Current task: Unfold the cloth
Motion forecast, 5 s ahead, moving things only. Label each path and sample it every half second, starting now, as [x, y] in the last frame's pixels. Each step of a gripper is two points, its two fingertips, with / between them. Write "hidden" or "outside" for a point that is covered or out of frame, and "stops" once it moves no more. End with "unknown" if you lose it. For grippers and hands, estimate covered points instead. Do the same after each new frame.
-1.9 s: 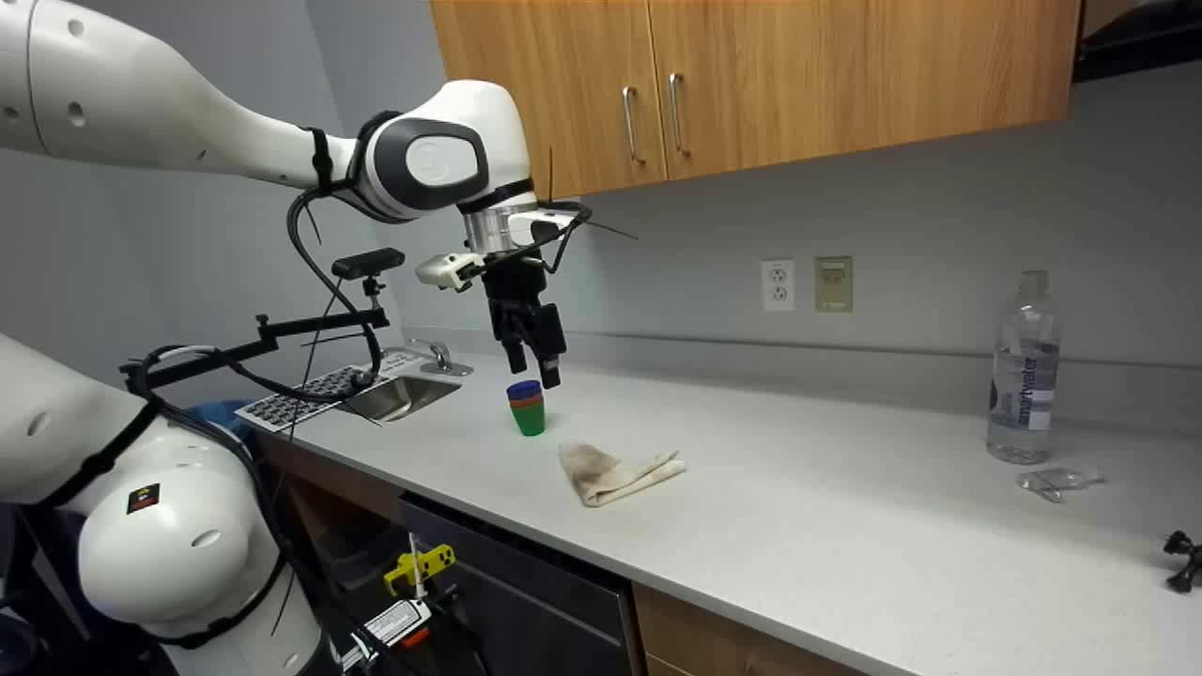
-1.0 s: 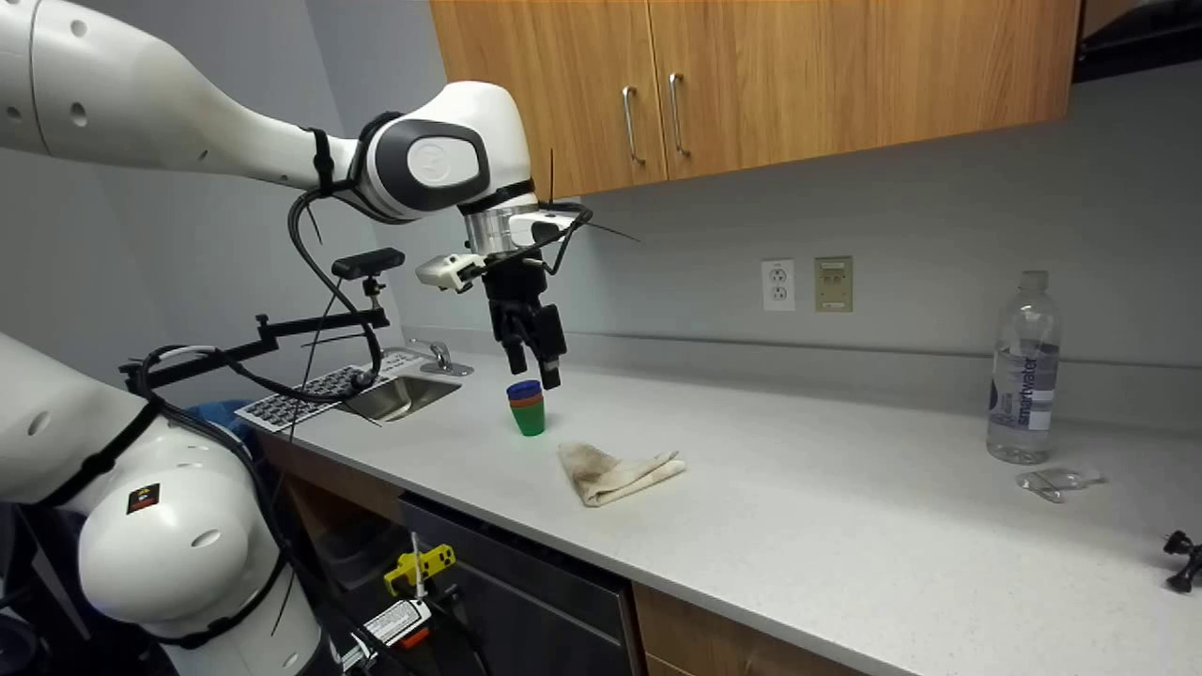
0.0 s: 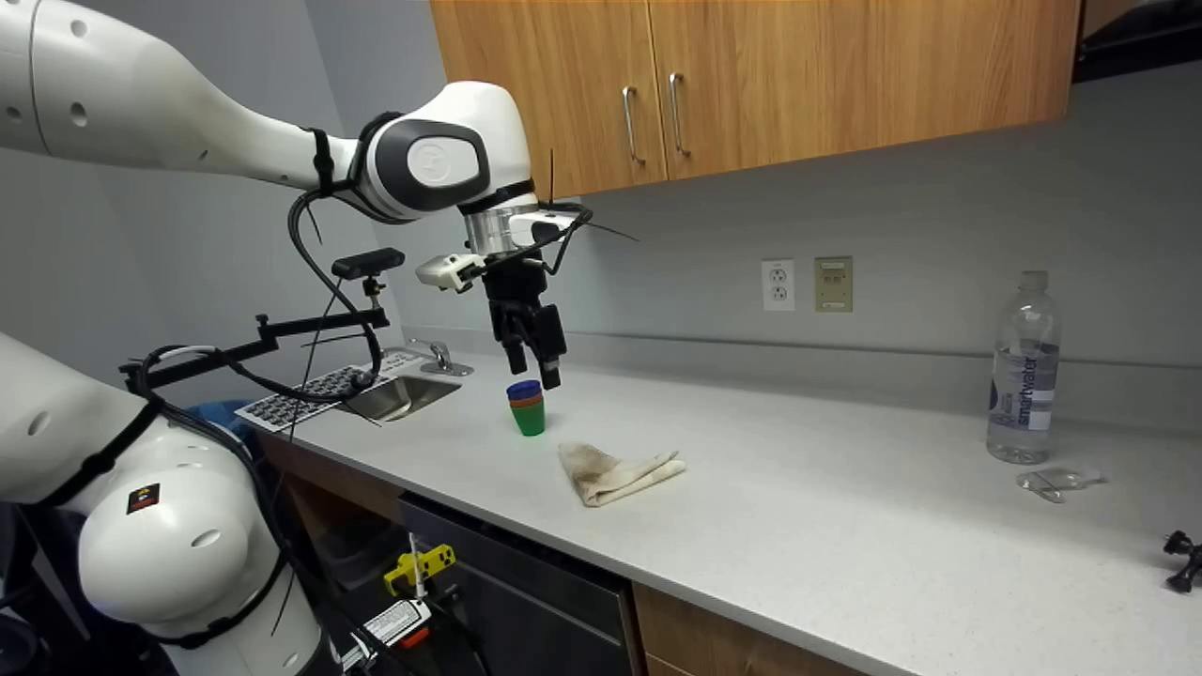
gripper: [553, 386]/[523, 373] [553, 386]/[523, 373] [553, 386]/[523, 373] [553, 386]/[523, 373] [553, 386]/[523, 373] [553, 387]/[523, 374] [561, 390]/[530, 378] [571, 403]/[539, 391] [577, 383]/[544, 371] [593, 388]/[558, 373] [598, 394]/[562, 378]

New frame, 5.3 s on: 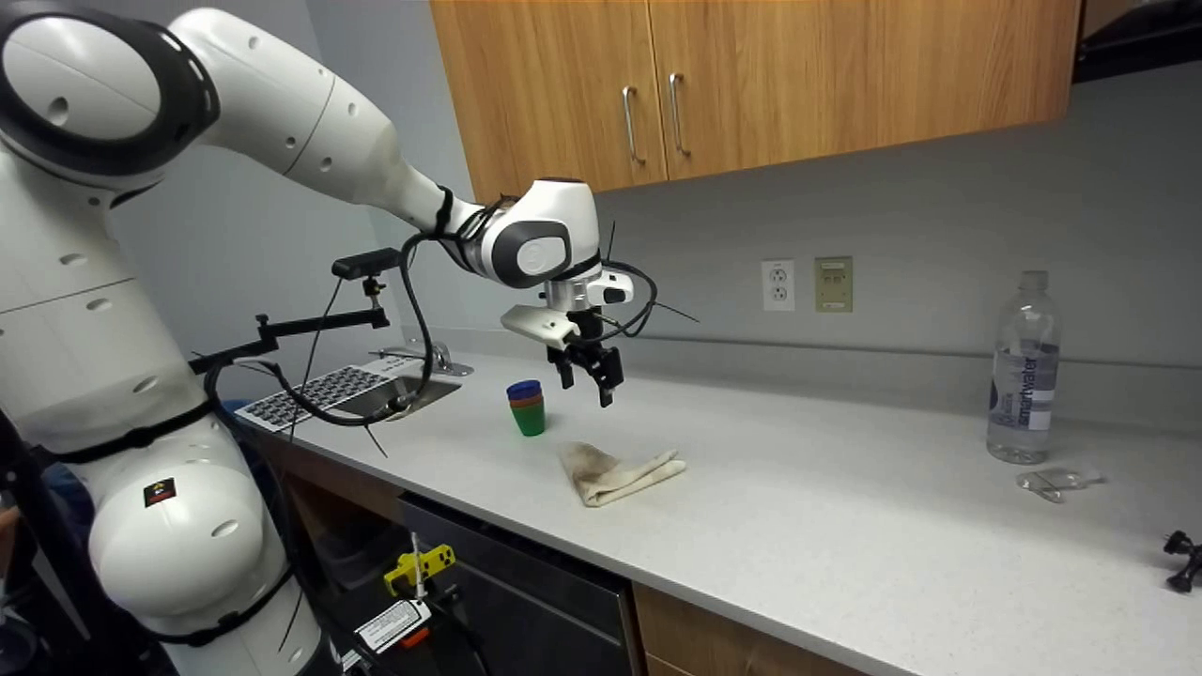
gripper: [606, 404]/[571, 388] [635, 426]/[600, 410] [643, 445]/[609, 426] [643, 449]/[609, 430] [650, 461]/[615, 445] [664, 464]/[630, 447] [669, 465]/[633, 447] [671, 469]/[636, 451] stops

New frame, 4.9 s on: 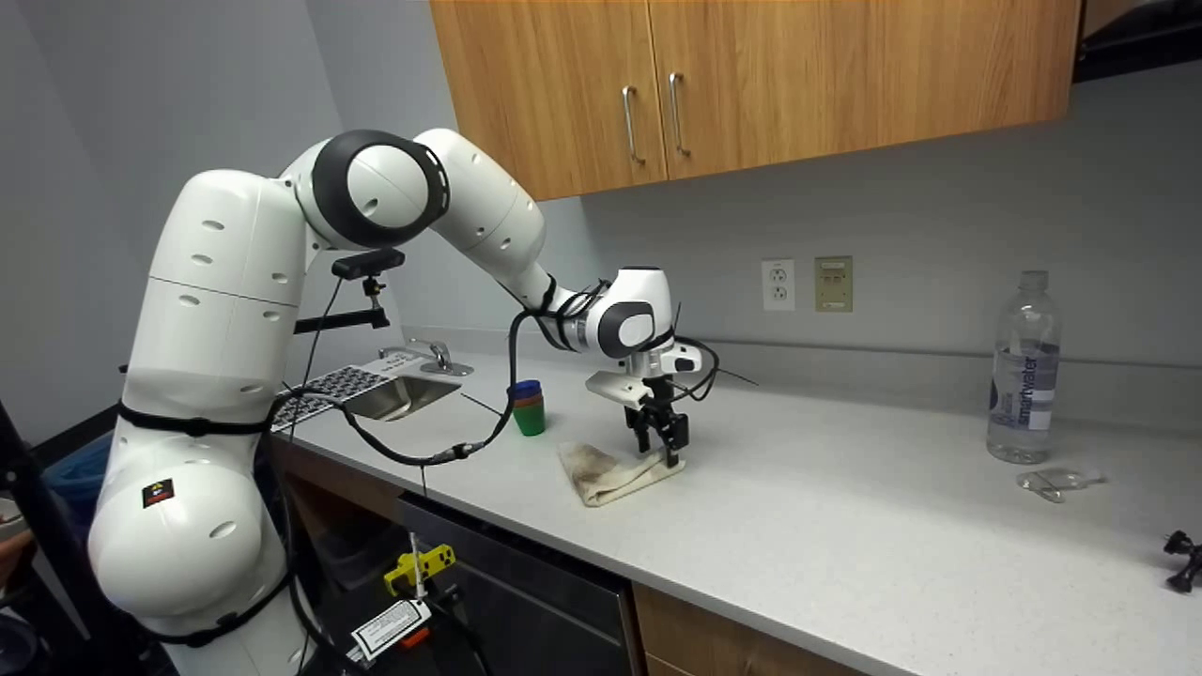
stained beige cloth: [612, 475] [612, 473] [612, 471] [610, 469] [600, 470] [587, 475] [575, 483] [565, 490] stops
gripper: [673, 464]/[647, 452] [639, 461]/[631, 457] [636, 452]/[635, 451] [628, 418]/[627, 418] [557, 427]/[557, 427] [506, 455]/[505, 454] [493, 467]/[483, 463] [499, 463]/[466, 451] [550, 439]/[511, 428] [567, 448]/[544, 441] [570, 464]/[569, 464]

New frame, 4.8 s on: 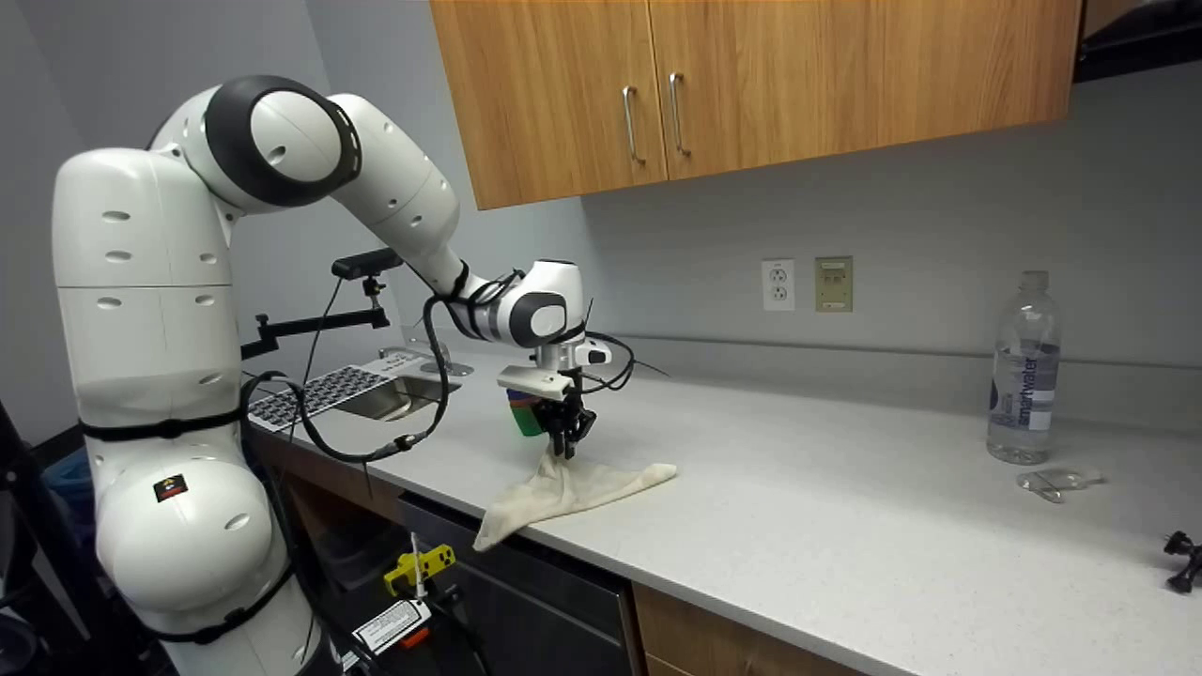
stained beige cloth: [563, 490] [564, 492] [575, 486] [582, 483] [582, 483] [582, 483] [582, 483] [582, 484] [599, 477] [617, 470] [628, 465]
gripper: [570, 457]/[560, 454] [575, 475]/[574, 475] [588, 479]/[588, 479] [628, 464]/[627, 464] [654, 443]/[653, 443] [624, 434]/[623, 434] [587, 462]/[586, 462] [579, 475]/[579, 474] [598, 467]/[597, 467] [628, 457]/[627, 457] [626, 456]/[626, 456]

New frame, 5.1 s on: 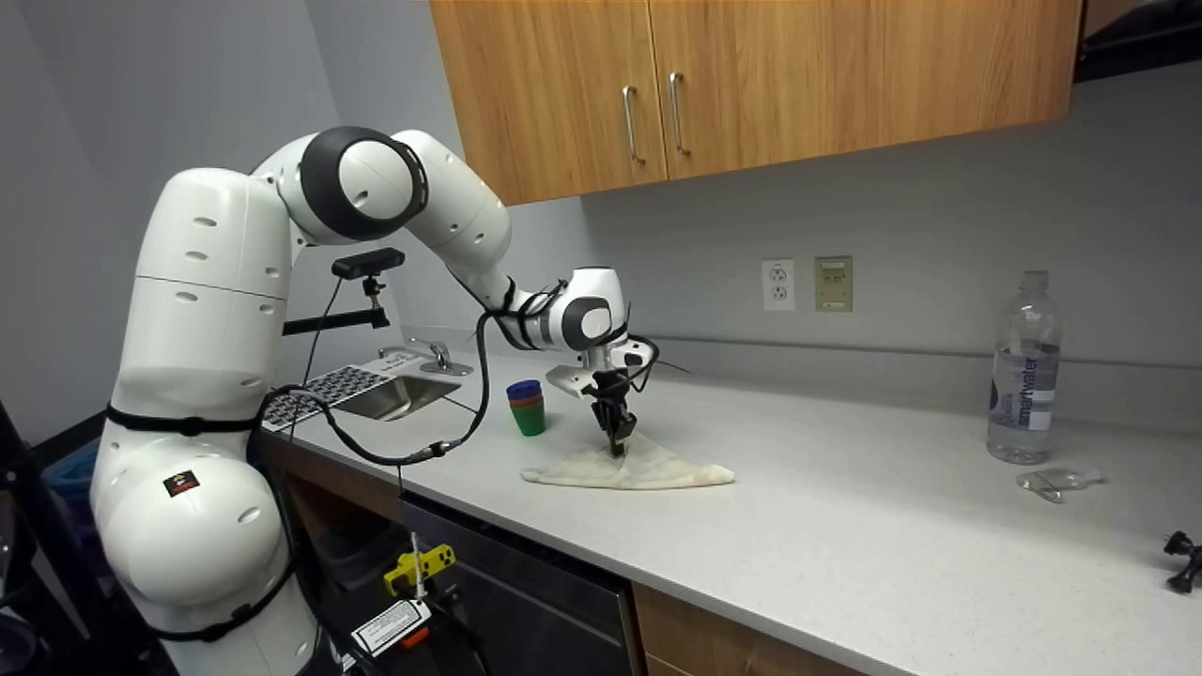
gripper: [619, 454]/[619, 454] [606, 421]/[605, 421] [620, 417]/[604, 411] [631, 430]/[606, 419] [636, 435]/[612, 425] [632, 442]/[622, 438] [631, 439]/[630, 439] [618, 434]/[618, 434] [595, 450]/[594, 450] [596, 475]/[596, 475] [606, 495]/[606, 495]

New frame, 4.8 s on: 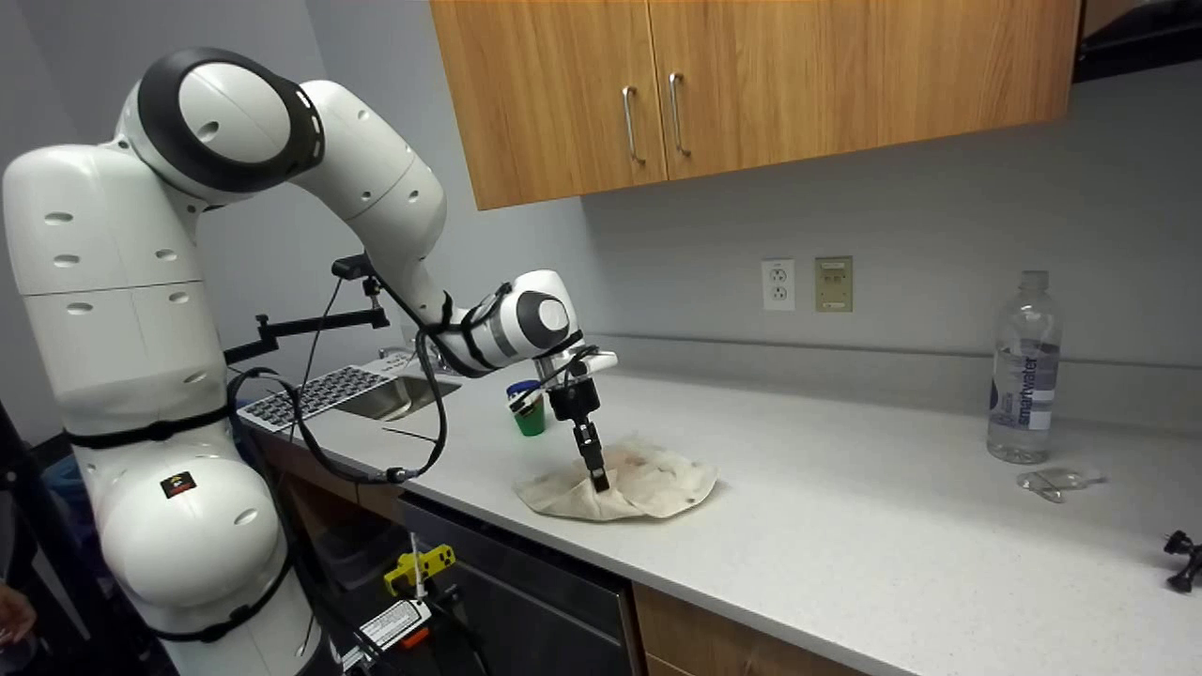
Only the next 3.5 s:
gripper: [604, 488]/[604, 487] [608, 503]/[608, 500] [603, 492]/[602, 483] [596, 477]/[594, 466] [595, 432]/[580, 423] [588, 385]/[562, 380] [574, 361]/[543, 358] [572, 362]/[542, 358]

